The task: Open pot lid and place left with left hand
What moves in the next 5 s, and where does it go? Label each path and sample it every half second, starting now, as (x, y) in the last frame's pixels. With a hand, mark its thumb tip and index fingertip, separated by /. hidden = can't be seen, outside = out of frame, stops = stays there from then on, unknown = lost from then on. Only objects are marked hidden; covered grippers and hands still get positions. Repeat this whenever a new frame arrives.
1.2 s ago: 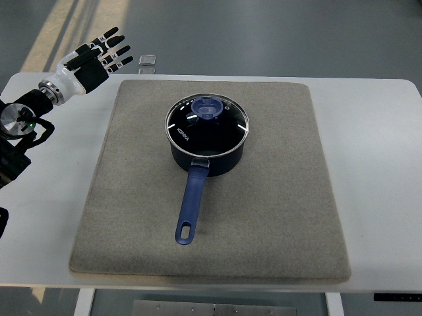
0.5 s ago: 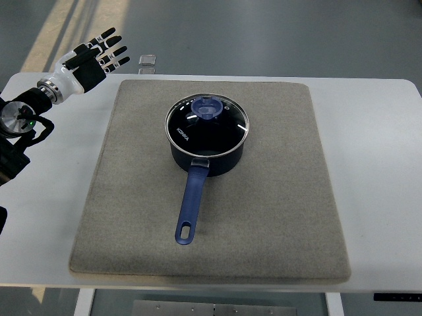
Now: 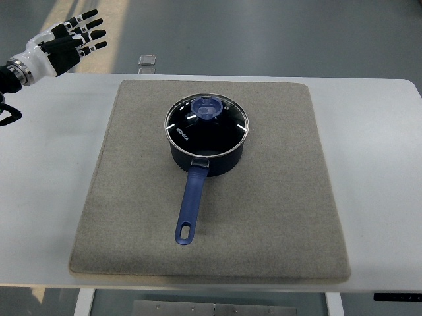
glass pot lid with blue knob: (207, 125) (207, 125) (207, 125) (207, 125) (207, 125) (207, 125) (207, 125) (207, 125) (207, 125) (207, 124) (200, 118)
black and white robot hand: (84, 41)/(97, 11) (127, 46)/(129, 0) (145, 78)/(169, 34) (163, 110)/(209, 67) (178, 114)/(229, 83) (185, 118)/(237, 93) (186, 120)/(235, 99) (189, 122)/(231, 105) (194, 121)/(225, 108) (193, 118)/(224, 105) (186, 111)/(215, 98)

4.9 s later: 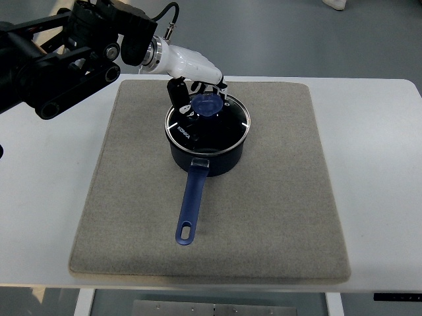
glass pot lid with blue knob: (208, 123) (175, 101) (143, 78) (118, 108) (117, 128) (126, 132) stops
black and white robot hand: (193, 117)/(224, 103) (161, 95)/(189, 81) (129, 74)/(155, 58) (106, 103)/(129, 87) (106, 124)/(127, 108) (119, 118)/(133, 98) (130, 92)/(129, 62) (139, 66)/(125, 27) (94, 56)/(101, 24) (79, 51)/(98, 28) (81, 49)/(105, 34)

